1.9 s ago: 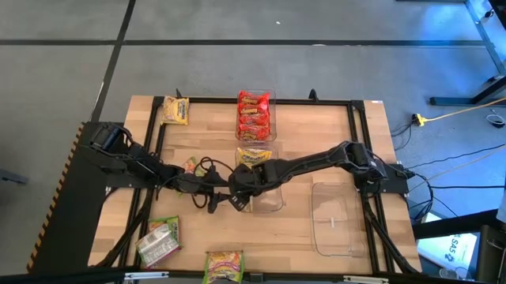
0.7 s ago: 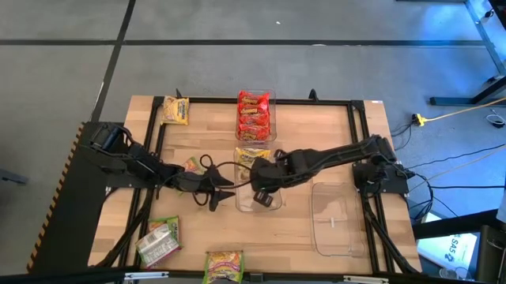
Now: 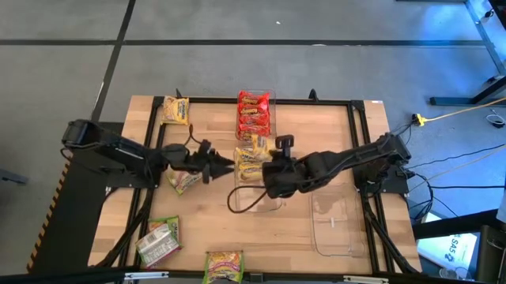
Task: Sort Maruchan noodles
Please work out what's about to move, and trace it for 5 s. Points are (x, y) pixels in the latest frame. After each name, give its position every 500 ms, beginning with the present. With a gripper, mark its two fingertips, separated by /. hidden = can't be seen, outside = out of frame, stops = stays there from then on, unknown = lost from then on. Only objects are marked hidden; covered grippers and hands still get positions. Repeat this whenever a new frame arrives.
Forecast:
yellow Maruchan noodle packet: (264, 149) (251, 143) (245, 139) (241, 140) (240, 140) (239, 141) (241, 148) (252, 167) (253, 172) (253, 177) (253, 180)
robot's left gripper: (236, 164)/(235, 170) (235, 147)/(235, 149) (235, 144)/(234, 145) (234, 139)/(234, 140) (234, 139)/(234, 141) (233, 136)/(232, 137) (234, 146)/(232, 150) (247, 162)/(247, 167) (258, 170)/(257, 175) (257, 176)/(256, 181) (261, 175)/(259, 183)
robot's right gripper: (271, 155)/(271, 153) (256, 153)/(256, 152) (252, 151)/(251, 150) (243, 153)/(243, 152) (241, 153)/(240, 151) (244, 158)/(241, 152) (281, 197)/(279, 184) (290, 200)/(289, 187) stops

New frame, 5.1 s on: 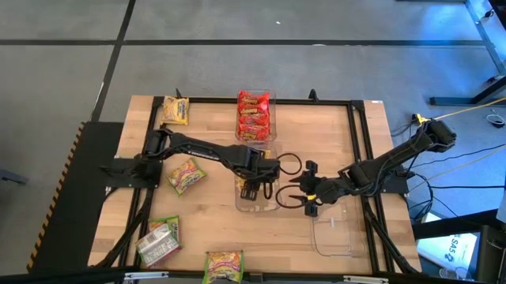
yellow Maruchan noodle packet: (175, 110) (175, 110) (175, 110) (175, 110) (175, 111) (183, 124) (197, 145) (211, 166) (212, 187) (213, 208) (222, 232)
green Maruchan noodle packet: (186, 176) (186, 176) (186, 176) (186, 176) (186, 176) (186, 176) (185, 176) (185, 176) (179, 183) stops
robot's left gripper: (259, 175)/(257, 184) (257, 166)/(256, 176) (207, 130)/(212, 139) (188, 130)/(195, 136) (177, 108)/(179, 110) (175, 110)/(176, 111) (197, 130)/(197, 131) (215, 162)/(216, 163) (213, 182)/(214, 184) (212, 205)/(213, 207) (221, 228)/(222, 229)

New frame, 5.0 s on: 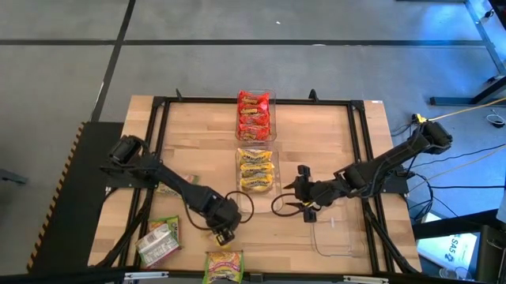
yellow Maruchan noodle packet: (222, 232) (229, 232) (232, 231) (242, 233) (251, 234) stops
robot's left gripper: (221, 228)/(222, 229) (238, 239)/(238, 241) (213, 229)/(214, 230) (227, 244)/(228, 246) (234, 246)/(234, 248) (237, 241)/(237, 243) (239, 242)/(239, 244) (236, 244)/(237, 246) (238, 242)/(238, 243) stops
robot's right gripper: (285, 204)/(284, 191) (286, 232)/(284, 219) (274, 251)/(272, 238) (270, 250)/(270, 237) (264, 243)/(269, 228) (257, 244)/(264, 232) (251, 244)/(257, 231) (255, 244)/(261, 230) (260, 237)/(267, 224) (254, 241)/(261, 228) (246, 241)/(252, 229)

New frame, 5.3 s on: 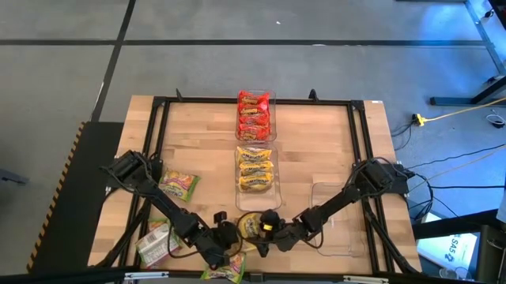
yellow Maruchan noodle packet: (251, 232) (246, 234) (245, 231) (251, 213) (256, 196) (257, 189) stops
robot's left gripper: (239, 240)/(239, 241) (235, 243)/(235, 245) (230, 242)/(230, 244) (228, 219)/(228, 221) (226, 216)/(226, 218) (224, 215)/(225, 216) (225, 214)/(225, 216) (225, 213)/(226, 214) (227, 228)/(227, 229) (209, 262)/(209, 263) (215, 281)/(215, 281)
robot's right gripper: (245, 239)/(251, 229) (246, 238)/(248, 233) (248, 238)/(249, 232) (259, 222)/(259, 216) (261, 193)/(261, 187) (261, 195)/(260, 189) (261, 199)/(259, 189) (262, 196)/(260, 182) (273, 236)/(270, 219) (263, 266)/(259, 249) (269, 257)/(267, 240)

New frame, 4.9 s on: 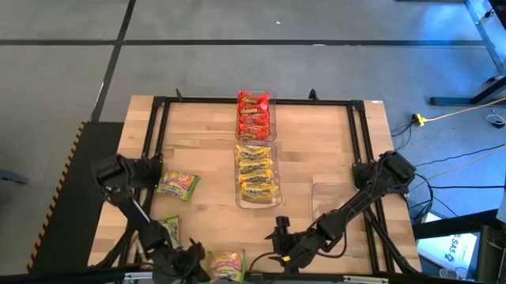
green Maruchan noodle packet: (226, 266) (241, 238) (244, 233) (244, 234) (245, 236) (248, 238) (251, 241) stops
robot's left gripper: (210, 280)/(210, 280) (241, 253)/(241, 254) (237, 273)/(237, 273) (227, 240)/(227, 240) (225, 231)/(225, 232) (228, 226)/(228, 226) (241, 255)/(241, 255) (237, 260)/(237, 261) (238, 250)/(238, 250) (244, 247)/(244, 247) (244, 249)/(244, 249)
robot's right gripper: (268, 257)/(266, 241) (270, 254)/(268, 238) (274, 256)/(273, 240) (270, 262)/(271, 247) (270, 262)/(270, 247) (269, 261)/(270, 246) (264, 258)/(267, 244) (265, 247)/(269, 234) (252, 244)/(258, 233) (247, 242)/(252, 231) (250, 242)/(252, 235)

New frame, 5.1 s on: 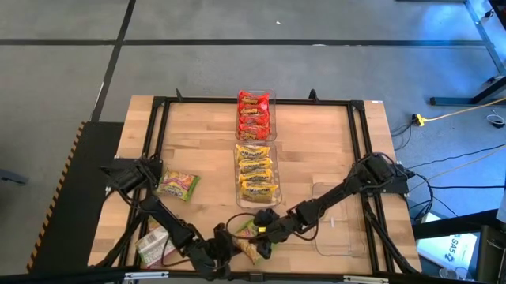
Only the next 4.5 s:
green Maruchan noodle packet: (253, 241) (264, 234) (285, 223) (327, 195) (330, 194) stops
robot's left gripper: (243, 251)/(243, 252) (230, 266)/(230, 267) (230, 267)/(230, 267) (233, 263)/(233, 263) (234, 263)/(234, 263) (235, 262)/(235, 262) (237, 260)/(237, 261) (249, 251)/(249, 251) (214, 233)/(214, 233) (187, 200)/(190, 209)
robot's right gripper: (250, 242)/(251, 237) (251, 243)/(252, 238) (288, 228)/(288, 222) (331, 193)/(332, 188) (328, 197)/(328, 192) (327, 198)/(327, 191) (339, 210)/(339, 197) (298, 259)/(293, 244) (285, 262)/(282, 248) (285, 263)/(281, 249)

